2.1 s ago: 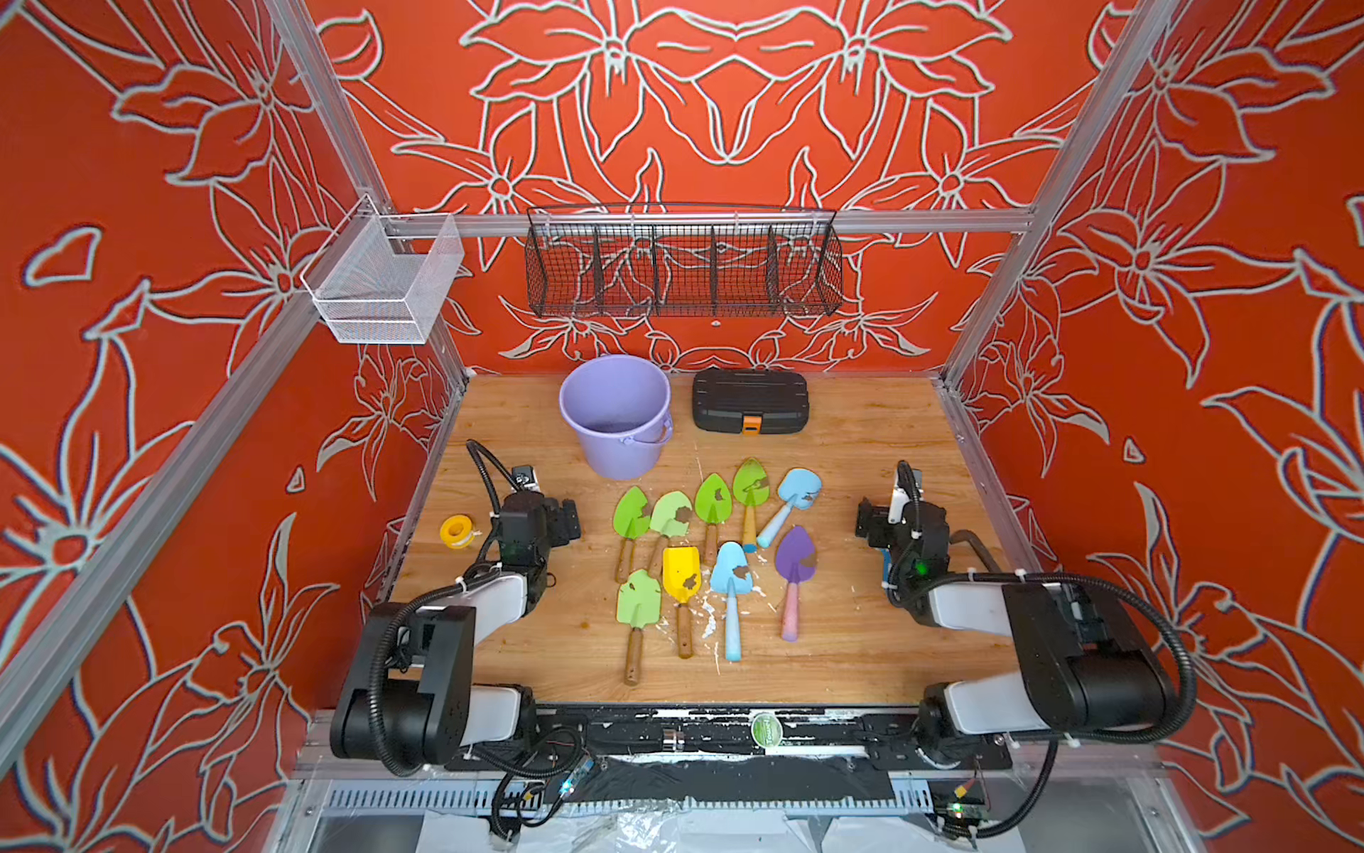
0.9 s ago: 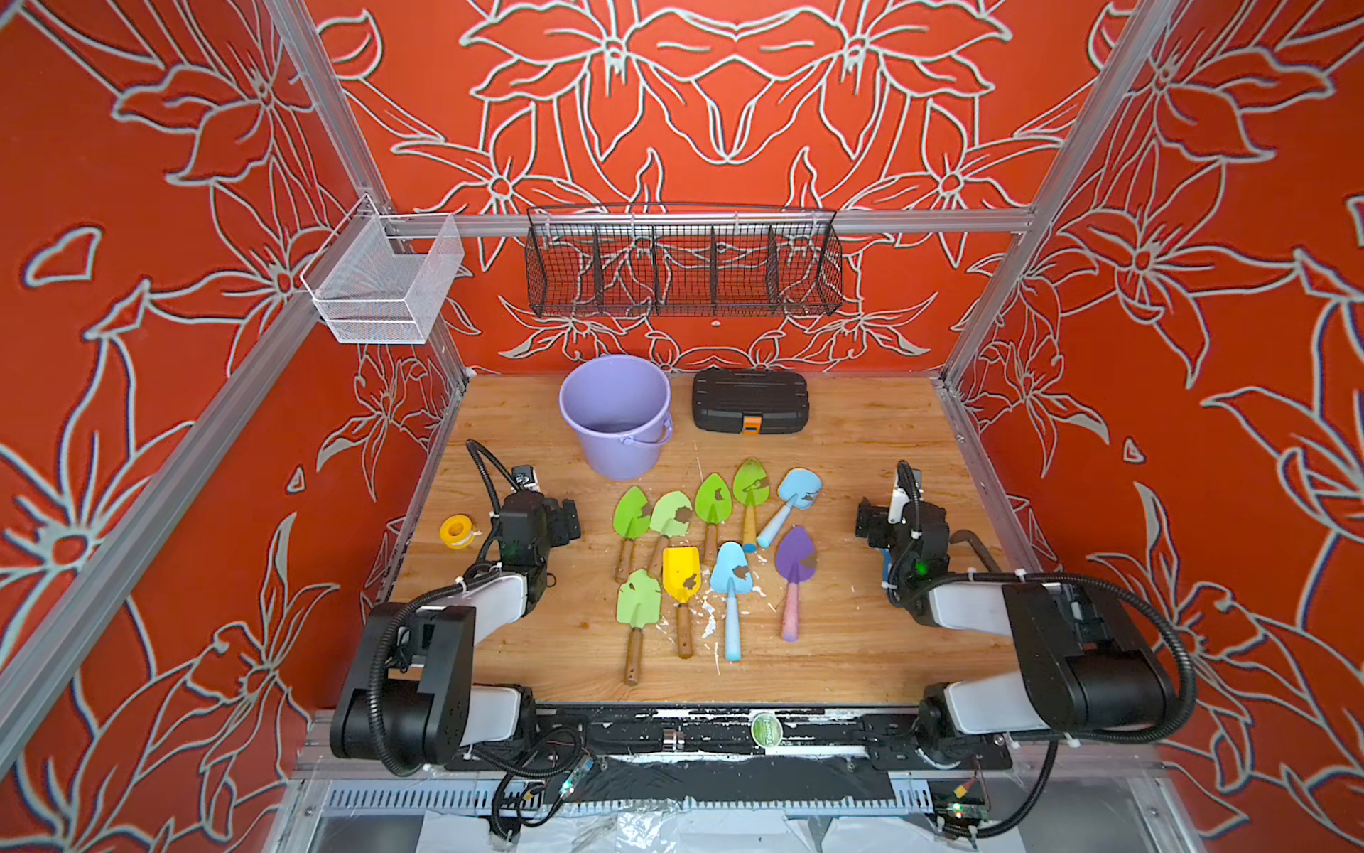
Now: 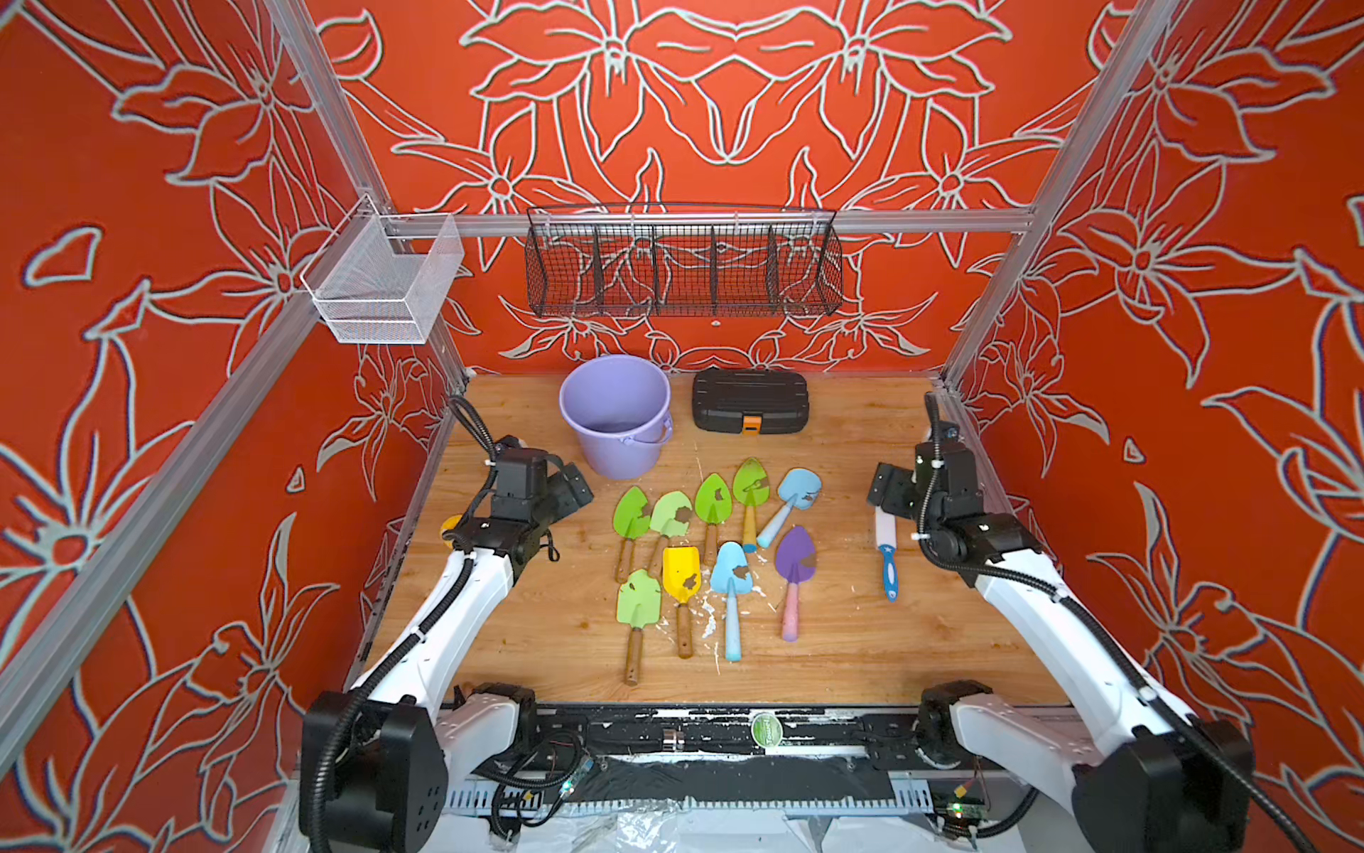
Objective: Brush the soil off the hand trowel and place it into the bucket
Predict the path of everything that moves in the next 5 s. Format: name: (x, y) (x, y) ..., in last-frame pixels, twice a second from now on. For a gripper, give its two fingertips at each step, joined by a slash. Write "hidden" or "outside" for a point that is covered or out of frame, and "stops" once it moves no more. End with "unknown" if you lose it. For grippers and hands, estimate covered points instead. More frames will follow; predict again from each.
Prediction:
robot's left gripper: (535, 502)/(580, 477) (571, 574)/(611, 556) (587, 568)/(622, 558) (611, 554)/(634, 552) (616, 560)/(634, 559) (620, 559)/(629, 559) (612, 549)/(622, 548) (621, 548)/(633, 547) (631, 548)/(641, 547) stops
robot's right gripper: (880, 474)/(933, 488) (854, 532)/(898, 547) (852, 526)/(893, 541) (849, 525)/(890, 540) (847, 522)/(888, 538) (848, 526)/(888, 542) (859, 532)/(900, 548) (879, 552)/(910, 566) (879, 564)/(902, 576) stops

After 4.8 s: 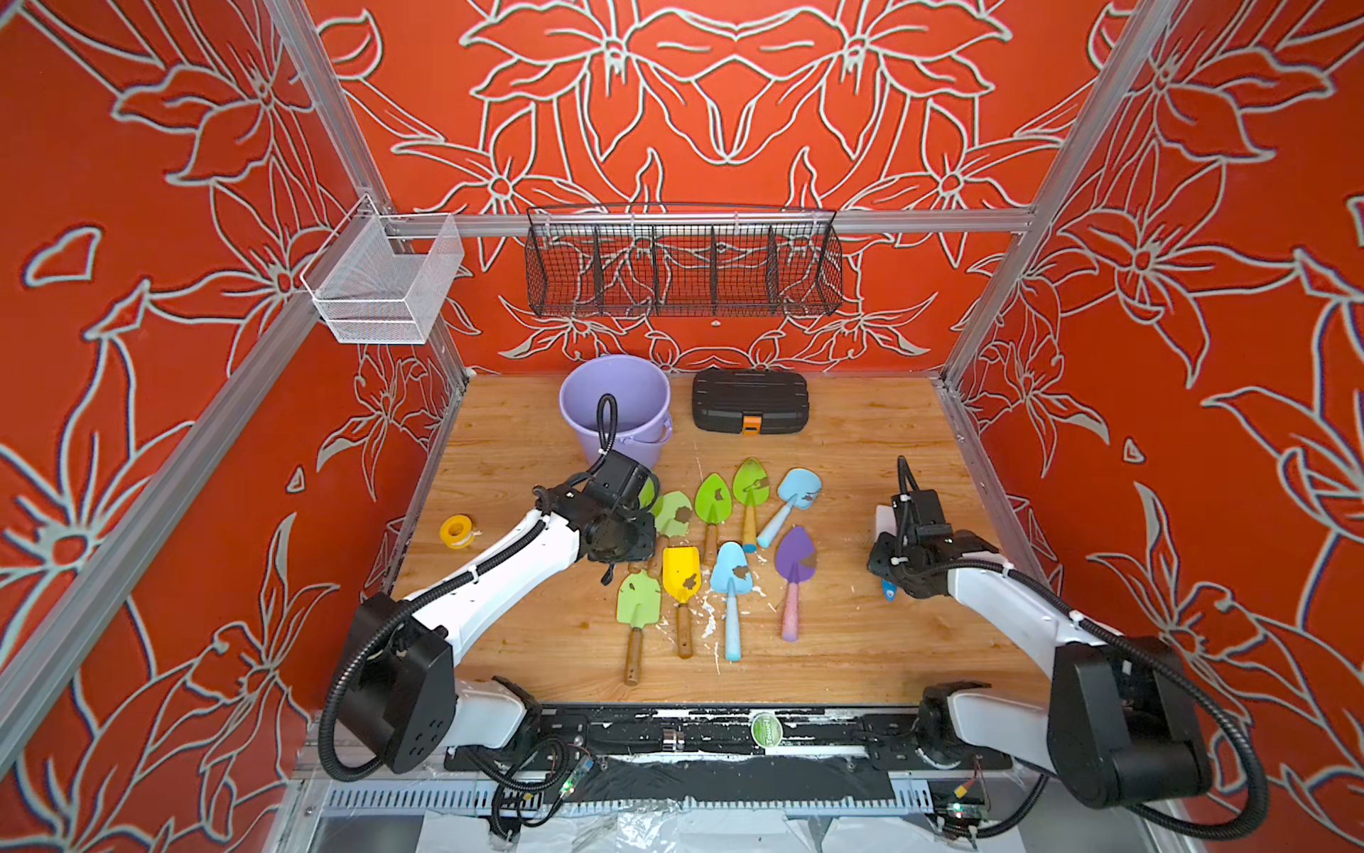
white brush with blue handle: (887, 548) (887, 548) (887, 548) (874, 538) (844, 512) (792, 496) (734, 492) (698, 501) (677, 498) (662, 490) (656, 509)
robot's left gripper: (638, 548)/(648, 547) (639, 550)/(650, 549) (641, 547)/(652, 546) (642, 545)/(653, 545) (641, 546)/(651, 546) (649, 548)/(659, 549) (646, 545)/(657, 546) (640, 540)/(650, 541) (615, 548)/(627, 549) (605, 560)/(616, 560) (608, 561)/(619, 561)
robot's right gripper: (877, 560)/(899, 571) (881, 558)/(896, 566) (880, 558)/(895, 566) (884, 557)/(894, 563) (866, 531)/(877, 535) (783, 522)/(792, 519) (734, 524)/(743, 520) (697, 518)/(706, 514) (674, 518)/(683, 514) (672, 506)/(681, 502) (654, 532)/(663, 527)

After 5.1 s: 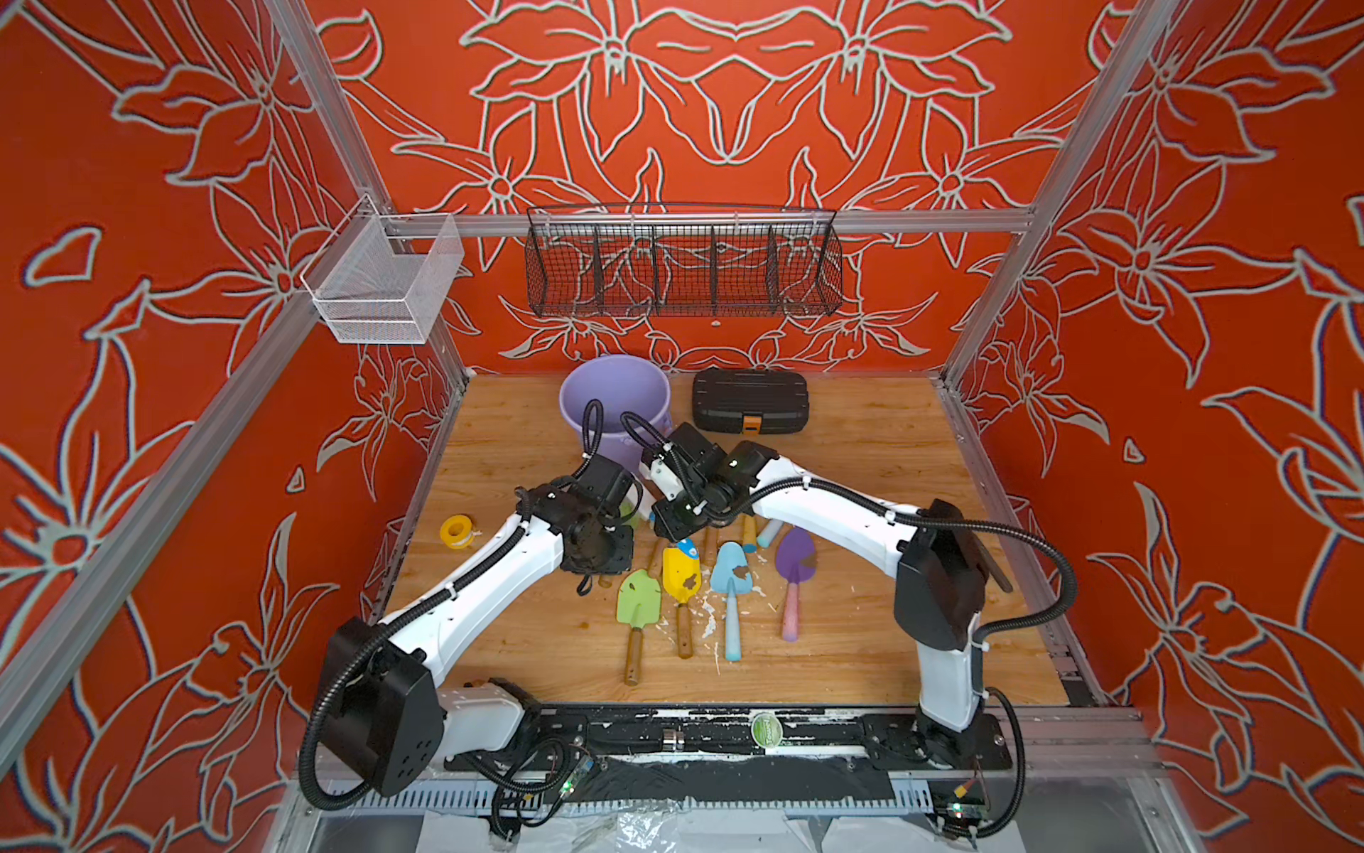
white brush with blue handle: (654, 514) (663, 484) (660, 483) (658, 482) (660, 490) (668, 498) (666, 490) (652, 485) (641, 501) stops
robot's left gripper: (607, 561)/(619, 561) (605, 563)/(617, 562) (607, 565)/(618, 565) (608, 567)/(619, 566) (603, 570)/(615, 569) (615, 553)/(621, 548) (624, 539)/(626, 534) stops
robot's right gripper: (659, 529)/(668, 525) (667, 504)/(676, 500) (642, 524)/(650, 519) (644, 529)/(652, 525) (662, 501)/(671, 498) (670, 518)/(679, 517) (667, 501)/(673, 503) (648, 489)/(651, 492) (640, 521)/(644, 524) stops

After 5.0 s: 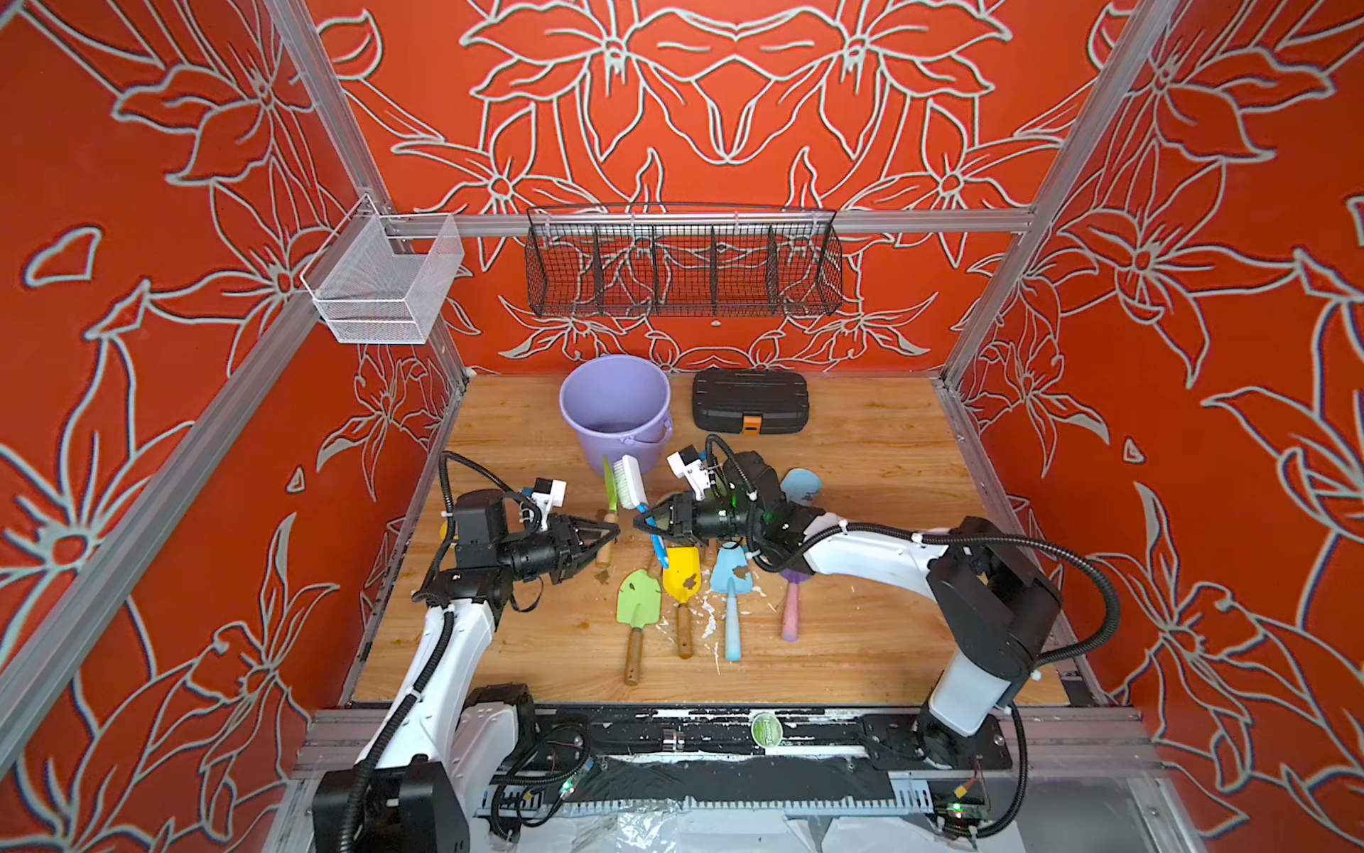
bright green trowel with wooden handle: (610, 503) (569, 476) (554, 424) (590, 403) (601, 413) (612, 422) stops
white brush with blue handle: (637, 501) (661, 512) (697, 495) (712, 484) (711, 485) (710, 486) (706, 490) (714, 510) (723, 518) stops
robot's left gripper: (615, 538)/(618, 532) (582, 516)/(589, 509) (569, 463)/(576, 456) (594, 440)/(604, 436) (606, 428)/(616, 424) (604, 418)/(618, 413) (623, 464)/(652, 455) (621, 549)/(646, 542) (599, 637)/(625, 631) (611, 646)/(640, 643) (616, 653)/(644, 652)
robot's right gripper: (635, 523)/(639, 526) (661, 533)/(667, 534) (696, 516)/(704, 516) (710, 505)/(717, 505) (711, 506)/(718, 506) (710, 506)/(717, 507) (705, 512)/(712, 513) (714, 531)/(722, 532) (722, 542)/(730, 543) stops

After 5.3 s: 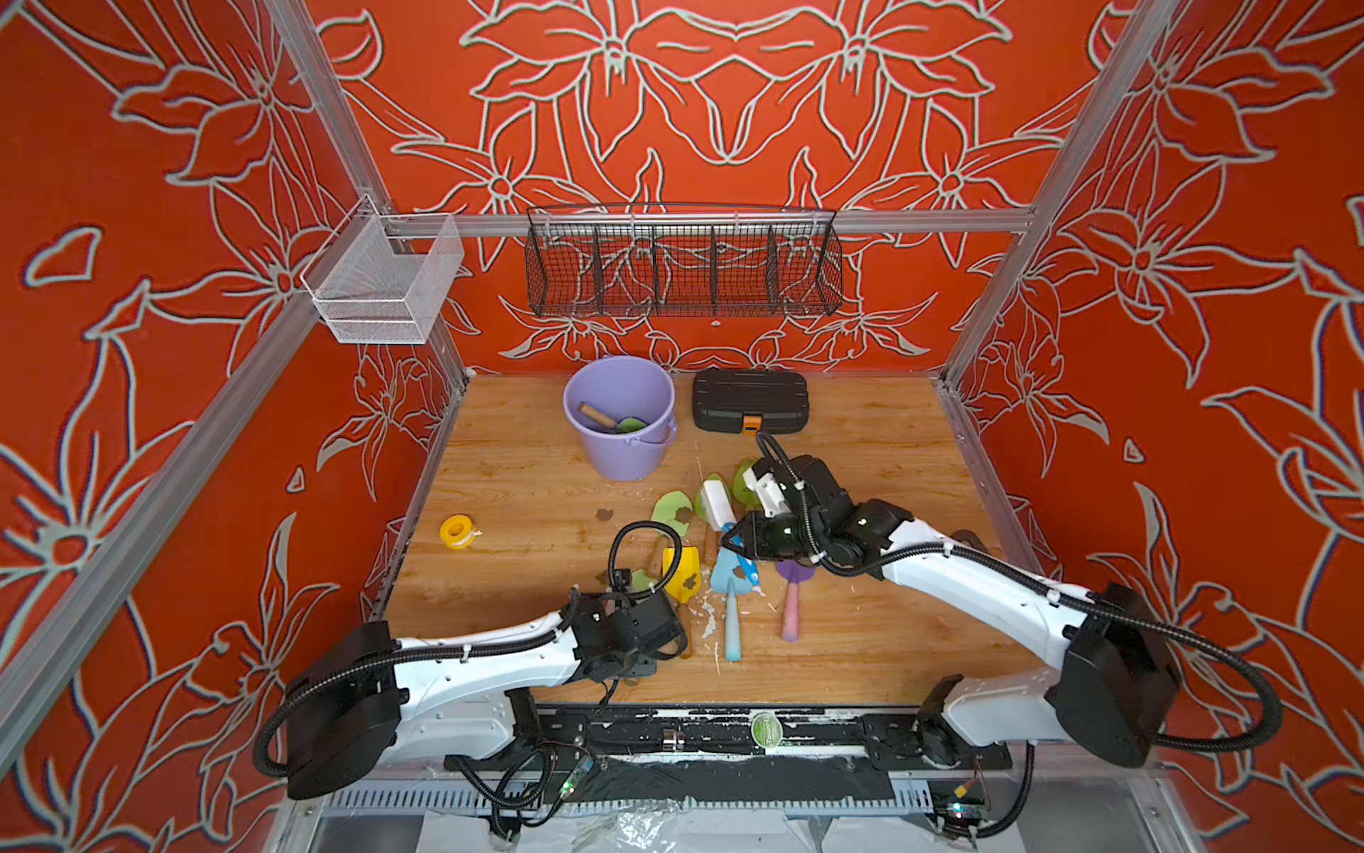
pale green trowel with wooden handle: (637, 618) (637, 613) (627, 589) (629, 552) (634, 543) (630, 551) (623, 554) stops
white brush with blue handle: (725, 520) (725, 520) (719, 517) (710, 493) (681, 501) (656, 527) (648, 538) (649, 538) (650, 539) (646, 538) (639, 536)
robot's left gripper: (619, 651)/(643, 650) (625, 649)/(644, 648) (619, 638)/(632, 638) (603, 580)/(616, 579) (622, 576)/(635, 579) (615, 585)/(627, 588) (614, 581)/(626, 583) (609, 582)/(621, 584) stops
robot's right gripper: (723, 543)/(731, 543) (722, 541)/(730, 542) (719, 543)/(727, 543) (706, 511)/(714, 511) (683, 510)/(692, 508) (656, 542)/(664, 540) (637, 549)/(646, 547) (654, 530)/(663, 526) (644, 546)/(652, 542) (659, 536)/(667, 533) (651, 526)/(660, 522)

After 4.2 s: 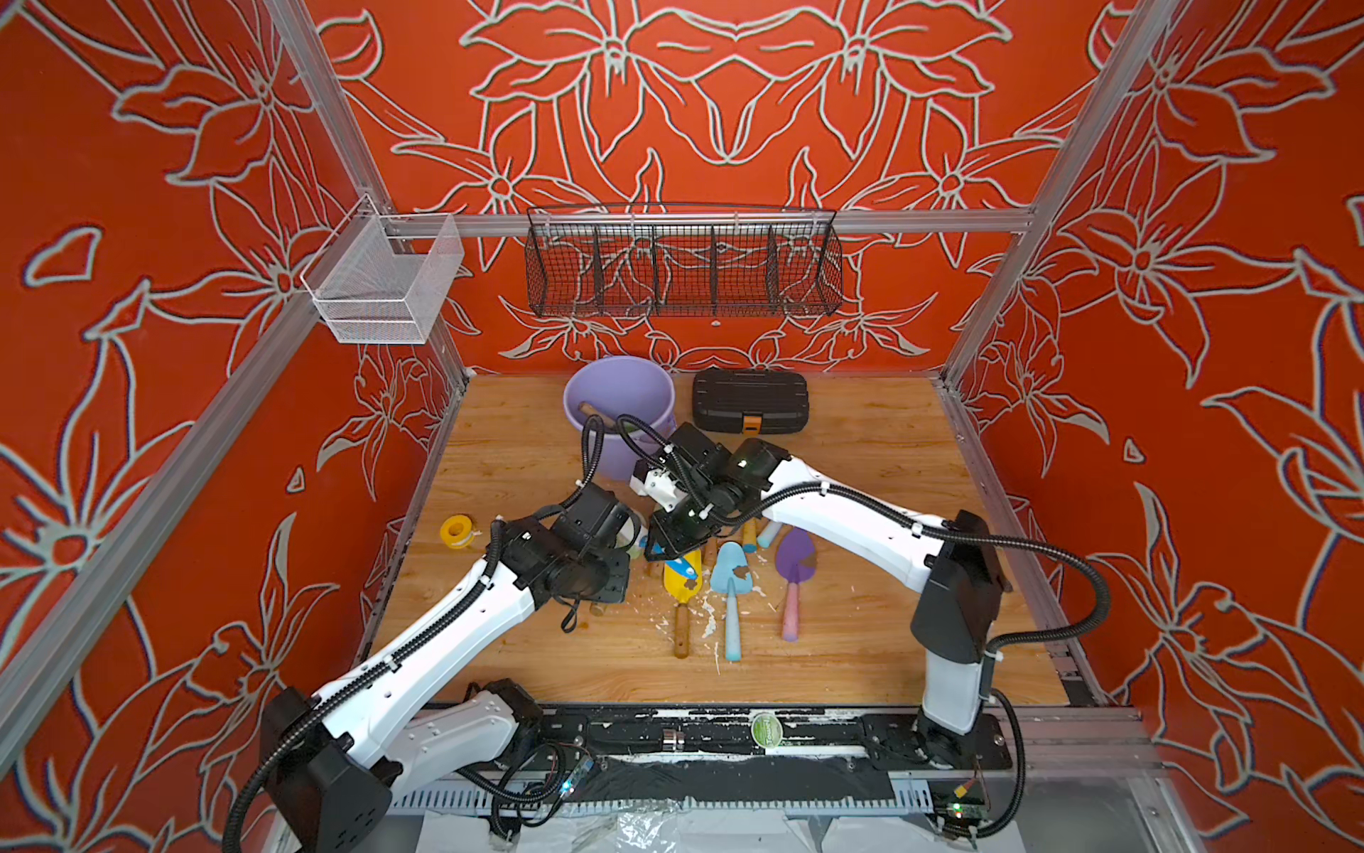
pale green trowel with wooden handle: (614, 552) (613, 553) (612, 554) (614, 552) (623, 546) (629, 540) (618, 531) (610, 524) (607, 522) stops
white brush with blue handle: (650, 540) (643, 538) (636, 536) (641, 503) (671, 487) (691, 475) (673, 481) (657, 495) (647, 523) stops
robot's left gripper: (604, 579)/(616, 580) (600, 582)/(612, 583) (601, 579)/(613, 580) (600, 581)/(612, 582) (603, 580)/(615, 579) (628, 565)/(634, 560) (621, 548)/(621, 540) (613, 536)/(613, 528) stops
robot's right gripper: (648, 556)/(657, 552) (672, 517)/(681, 514) (633, 544)/(641, 540) (648, 525)/(656, 521) (658, 517)/(666, 515) (693, 499)/(700, 499) (681, 494)/(685, 495) (652, 522)/(656, 524) (639, 555)/(643, 556) (645, 566)/(650, 567) (648, 553)/(653, 554)

